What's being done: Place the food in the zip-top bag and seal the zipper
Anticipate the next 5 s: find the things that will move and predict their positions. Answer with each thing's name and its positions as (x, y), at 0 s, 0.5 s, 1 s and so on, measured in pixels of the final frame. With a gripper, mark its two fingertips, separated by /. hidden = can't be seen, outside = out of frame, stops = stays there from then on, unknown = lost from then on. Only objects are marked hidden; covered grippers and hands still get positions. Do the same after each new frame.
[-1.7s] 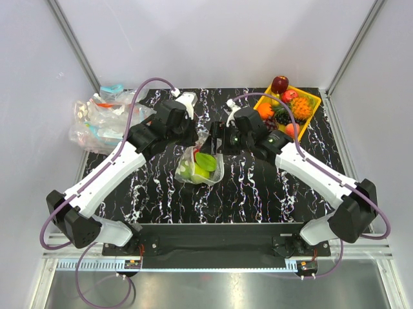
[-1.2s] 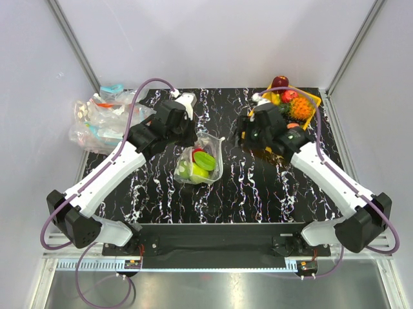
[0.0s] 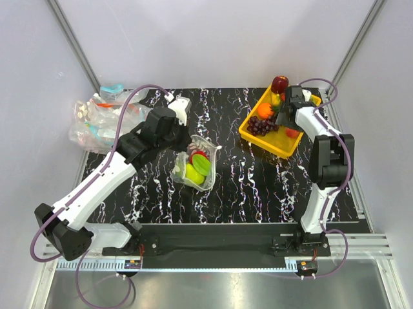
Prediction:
clear zip-top bag: (196, 165) (196, 165) (195, 165) (194, 164) (192, 163) (192, 164) (191, 162) (193, 161) (211, 159) (198, 158) (197, 154)
peach: (292, 130) (292, 128) (285, 128) (240, 142) (209, 162) (194, 176) (196, 176) (198, 176) (205, 173) (189, 171) (187, 171)
green pear: (194, 174) (193, 174) (193, 174) (192, 174) (191, 172) (190, 170) (189, 170) (192, 170) (224, 171) (202, 169) (199, 163)
green starfruit: (201, 164) (201, 164) (201, 164) (199, 164) (198, 163) (201, 162) (200, 159) (202, 159) (218, 156) (197, 151) (190, 146)
bright red apple: (198, 158) (197, 158) (197, 158) (196, 158) (195, 157) (194, 156) (193, 156) (196, 155) (236, 158) (207, 157) (200, 150)
robot's left gripper: (191, 140)/(191, 140) (191, 140)/(191, 140) (191, 141)/(191, 141) (188, 140)/(188, 140) (187, 139)/(187, 139) (187, 138)/(187, 138) (185, 138)/(185, 138) (185, 138)/(185, 138) (188, 138)/(188, 138) (186, 137)/(186, 137) (182, 138)/(182, 138)
robot's right gripper: (283, 125)/(298, 130) (286, 126)/(299, 130) (285, 119)/(298, 124) (234, 143)/(247, 141) (202, 163)/(214, 157) (189, 157)/(205, 151) (204, 157)/(215, 155) (212, 164)/(212, 164) (210, 142)/(210, 142) (215, 152)/(220, 151) (239, 132)/(255, 134)

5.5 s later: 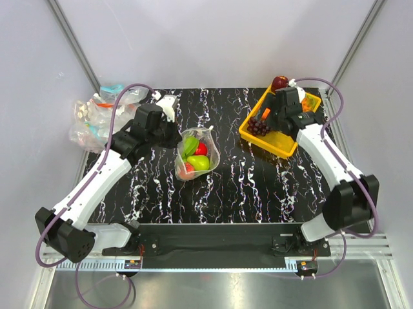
bunch of red grapes: (262, 126) (262, 126) (261, 126) (260, 127) (261, 117) (240, 124) (219, 137) (203, 152) (197, 158) stops
robot's right gripper: (258, 117)/(277, 126) (267, 107)/(277, 124) (264, 116)/(272, 132) (267, 124)/(269, 130) (272, 97)/(276, 102) (238, 113)/(244, 113) (211, 132)/(217, 128) (194, 144)/(200, 140) (190, 158)/(201, 151) (198, 146)/(209, 141) (213, 163)/(223, 160)

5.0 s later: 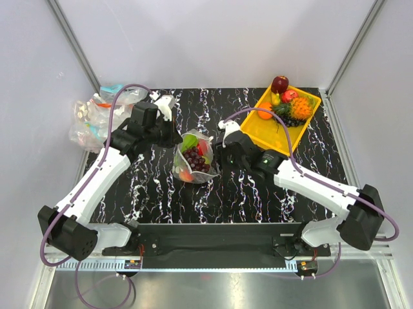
clear zip-top bag: (194, 158) (198, 159) (207, 159) (209, 164) (210, 163) (209, 162) (210, 163) (210, 164) (212, 170) (206, 180) (202, 189)
peach: (187, 174) (193, 176) (209, 182) (216, 185) (217, 185) (215, 184) (218, 183) (218, 184) (213, 192) (203, 201) (196, 210)
bunch of red grapes: (196, 160) (198, 162) (202, 165) (208, 172) (207, 173) (206, 173) (210, 174) (212, 174) (209, 182) (201, 188) (196, 198)
green pear: (200, 164) (205, 164) (217, 165) (220, 167) (221, 167) (220, 165) (219, 164) (220, 164) (221, 173) (216, 184) (212, 196)
green starfruit: (189, 144) (193, 145) (203, 147) (205, 151) hidden hidden hidden hidden (209, 156) (205, 167) (205, 178)
bright red apple: (201, 149) (203, 149) (209, 150) (212, 154) (213, 153) (214, 153) (212, 151) (212, 153) (218, 160) (217, 172) (216, 183)
robot's left gripper: (182, 139)/(182, 139) (182, 139)/(182, 139) (199, 147)/(199, 147) (204, 160)/(206, 161) (199, 156)/(213, 160) (200, 157)/(215, 163) (207, 163)/(212, 165) (207, 164)/(207, 164) (206, 170)/(206, 170) (197, 174)/(197, 174) (197, 183)/(197, 183)
robot's right gripper: (213, 164)/(223, 161) (217, 166)/(217, 166) (211, 149)/(211, 149) (216, 154)/(216, 154) (214, 154)/(214, 154) (212, 151)/(212, 151) (212, 151)/(212, 151) (211, 144)/(222, 145) (239, 141)/(250, 140) (221, 161)/(233, 152) (218, 171)/(224, 156)

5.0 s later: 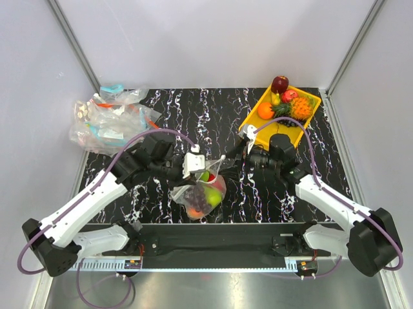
clear zip-top bag: (202, 189) (201, 193) (203, 191) (208, 194) (212, 195) (213, 195) (212, 192) (208, 191) (207, 191) (208, 192) (221, 187)
peach: (196, 211) (196, 216) (197, 209) (204, 210) (210, 210) hidden (210, 207) hidden hidden hidden hidden
bunch of red grapes: (196, 198) (196, 203) (195, 200) (200, 197) (206, 196) (208, 196) (207, 198) (200, 195) (198, 195) (199, 197) (209, 190)
green pear: (212, 196) (212, 201) (214, 199) (218, 199) (225, 196) (226, 195) (224, 193) (219, 198) (217, 199) (217, 201) (226, 200)
green starfruit: (205, 178) (204, 180) (209, 175) (215, 178) (221, 181) hidden hidden (223, 176) (222, 177) (223, 179) (235, 182)
bright red apple: (216, 183) (217, 188) (225, 186) (227, 184) (230, 182) (231, 181) (233, 179) (236, 187) (237, 189) (237, 191) (246, 194)
robot's left gripper: (197, 183)/(197, 183) (196, 186)/(196, 186) (195, 171)/(196, 186) (211, 135)/(218, 162) (226, 151)/(235, 177) (225, 157)/(239, 175) (221, 167)/(221, 167) (216, 172)/(216, 172) (216, 176)/(216, 176) (216, 175)/(216, 176) (216, 156)/(219, 169)
robot's right gripper: (218, 171)/(224, 156) (218, 169)/(218, 167) (223, 163)/(223, 163) (229, 164)/(229, 164) (232, 163)/(232, 163) (234, 163)/(234, 163) (232, 163)/(232, 163) (228, 171)/(232, 161) (226, 176)/(228, 167) (222, 169)/(222, 169) (223, 168)/(223, 168)

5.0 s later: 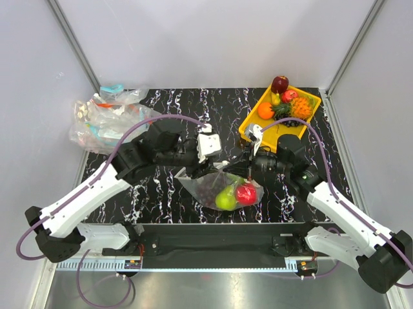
clear zip-top bag: (221, 187) (219, 187) (219, 188) (219, 188) (223, 186) (232, 178) (242, 166) (248, 159) (250, 154) (251, 143) (240, 139)
peach: hidden hidden hidden hidden hidden hidden (241, 179) (239, 178) (235, 169) (233, 156) (224, 154)
bunch of red grapes: (209, 190) (207, 189) (208, 189) (208, 189) (213, 186) (222, 180) (233, 171) (237, 165) (240, 155) (242, 143) (230, 143)
green pear: (226, 200) (225, 200) (225, 201) (225, 201) (229, 199) (240, 188) (252, 176) (255, 172) (251, 168) (248, 157) (233, 145)
green starfruit: (235, 182) (235, 183) (235, 183) (235, 183) (240, 182) (247, 168) (255, 154) (261, 151) (265, 153) (263, 150) (241, 157)
bright red apple: (246, 194) (245, 195) (245, 196) (246, 197) (250, 195) (260, 180) (269, 166) (273, 164) (270, 168) (265, 162) (250, 152)
robot's left gripper: (216, 157)/(219, 170) (223, 150)/(226, 163) (226, 154)/(228, 165) (226, 161)/(227, 164) (227, 162)/(227, 162) (222, 162)/(222, 162) (210, 165)/(210, 166) (205, 160)/(205, 160) (213, 134)/(214, 134) (212, 105)/(230, 117) (162, 100)/(188, 109)
robot's right gripper: (223, 169)/(223, 169) (223, 169)/(223, 169) (223, 169)/(223, 169) (224, 169)/(224, 169) (227, 167)/(227, 167) (239, 154)/(239, 154) (257, 134)/(257, 134) (274, 132)/(274, 132) (281, 142)/(281, 142) (281, 130)/(303, 140) (284, 125)/(307, 132)

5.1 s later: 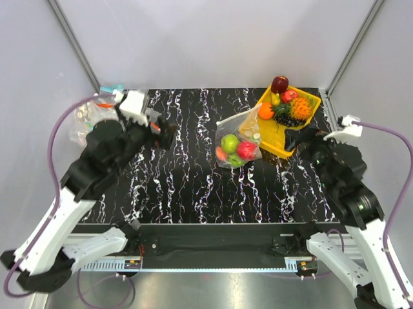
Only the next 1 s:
robot's left gripper: (151, 116)/(178, 124) (139, 160)/(163, 168) (146, 162)/(168, 171)
robot's right gripper: (287, 129)/(310, 135) (289, 149)/(312, 153) (288, 151)/(311, 154)

